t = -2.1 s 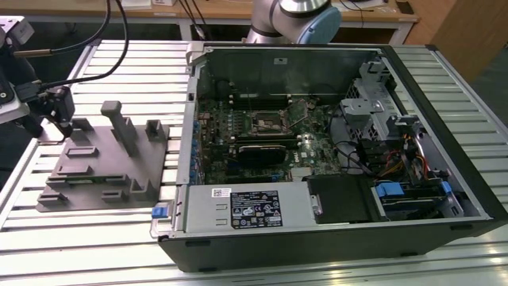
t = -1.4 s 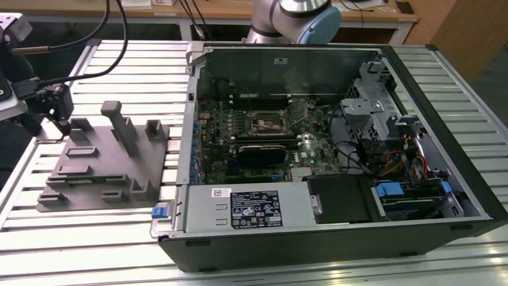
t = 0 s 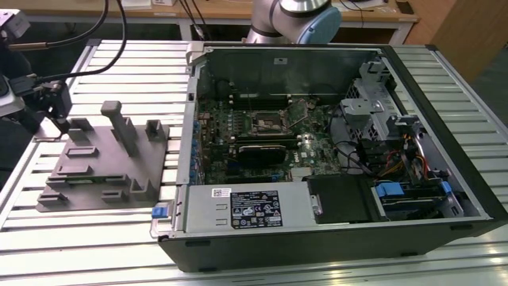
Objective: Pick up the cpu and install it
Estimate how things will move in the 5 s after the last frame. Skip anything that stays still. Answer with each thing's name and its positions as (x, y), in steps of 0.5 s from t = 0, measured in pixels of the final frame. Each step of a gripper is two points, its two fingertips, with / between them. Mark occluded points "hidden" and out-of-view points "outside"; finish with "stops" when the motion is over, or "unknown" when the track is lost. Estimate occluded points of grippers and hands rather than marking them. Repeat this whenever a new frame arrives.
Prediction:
silver square CPU: (48, 130) (46, 129) (44, 126) (42, 124) (40, 122) (39, 119) (37, 117) (36, 115) (34, 113) (33, 110) (30, 107)
gripper: (70, 135)/(45, 136) (68, 133)/(43, 133) (67, 131)/(41, 131) (65, 128)/(39, 129) (64, 126)/(38, 127) (63, 124)/(36, 125) (62, 122)/(35, 123) (60, 120)/(34, 121) (59, 118)/(32, 119) (58, 117)/(31, 117) (57, 114)/(29, 114)

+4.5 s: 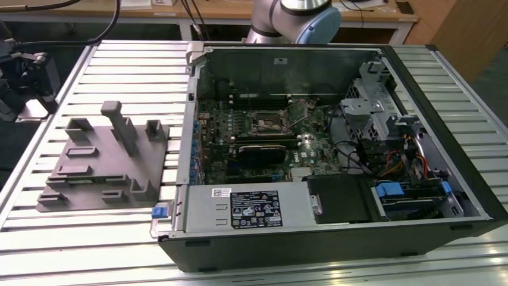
silver square CPU: (33, 110) (30, 107) (28, 104) (25, 101) (23, 98) (20, 94) (17, 90) (14, 85) (11, 81) (7, 77) (4, 72)
gripper: (58, 117)/(31, 117) (57, 114)/(29, 114) (54, 111)/(27, 111) (52, 108)/(24, 108) (50, 104)/(21, 105) (47, 101)/(18, 101) (45, 97)/(15, 97) (42, 93)/(12, 94) (39, 89)/(9, 90) (36, 85)/(6, 86) (34, 82)/(3, 82)

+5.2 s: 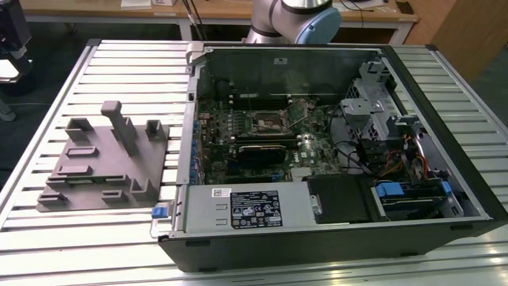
silver square CPU: (3, 71) (1, 66) (0, 61) (0, 56) (1, 53) (13, 53) (22, 53) (32, 53) (42, 53) (52, 53) (63, 53)
gripper: (33, 80)/(2, 80) (30, 77)/outside (26, 71)/outside (23, 65)/outside (35, 65)/(2, 65) (47, 65)/(14, 65) (54, 65)/(21, 65) (63, 65)/(30, 65) (73, 65)/(41, 65) (84, 65)/(52, 65) (92, 65)/(61, 65)

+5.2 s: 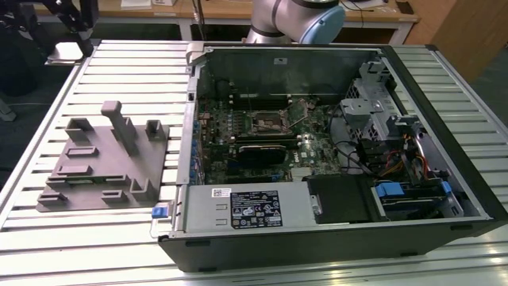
silver square CPU: (66, 53) (74, 53) (83, 53) (92, 53) (99, 53) (105, 53) (110, 53) (116, 53) (131, 53) (145, 53) (160, 53)
gripper: (95, 65)/(64, 65) (103, 65)/(71, 64) (111, 65)/(80, 64) (120, 65)/(88, 64) (125, 65)/(93, 64) (130, 64)/(99, 64) (134, 64)/(103, 64) (142, 64)/(111, 64) (156, 65)/(125, 64) (170, 65)/(139, 65) (184, 65)/(154, 65)

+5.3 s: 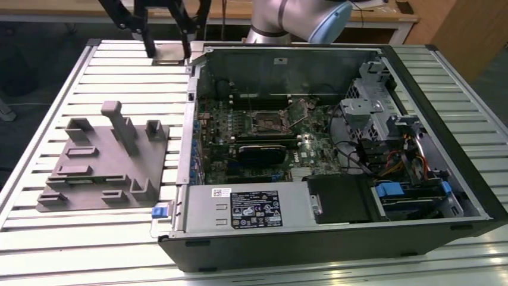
silver square CPU: (169, 53) (182, 53) (195, 53) (207, 53) (221, 53) (236, 53) (250, 53) (264, 53) (271, 54) (275, 54) (278, 55)
gripper: (193, 65)/(163, 65) (204, 66)/(174, 65) (214, 66)/(185, 65) (228, 65)/(199, 65) (241, 65)/(212, 65) (254, 65)/(226, 65) (267, 65)/(239, 64) (280, 65)/(252, 65) (289, 65)/(262, 65) stops

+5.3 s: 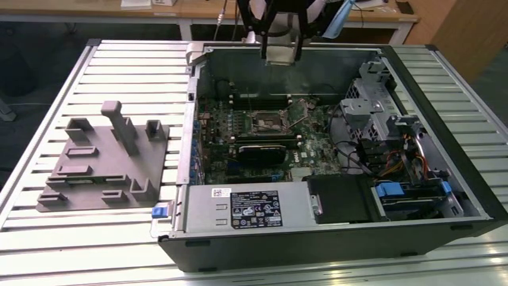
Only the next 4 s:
silver square CPU: (280, 55) (280, 56) (279, 57) (279, 59) (278, 60) (277, 62) (276, 63) stops
gripper: (292, 67)/(265, 65) (292, 69)/(265, 65) (292, 71)/(266, 65) (292, 72)/(266, 65) (291, 74)/(267, 66) (291, 76)/(267, 66) (290, 78)/(268, 67) stops

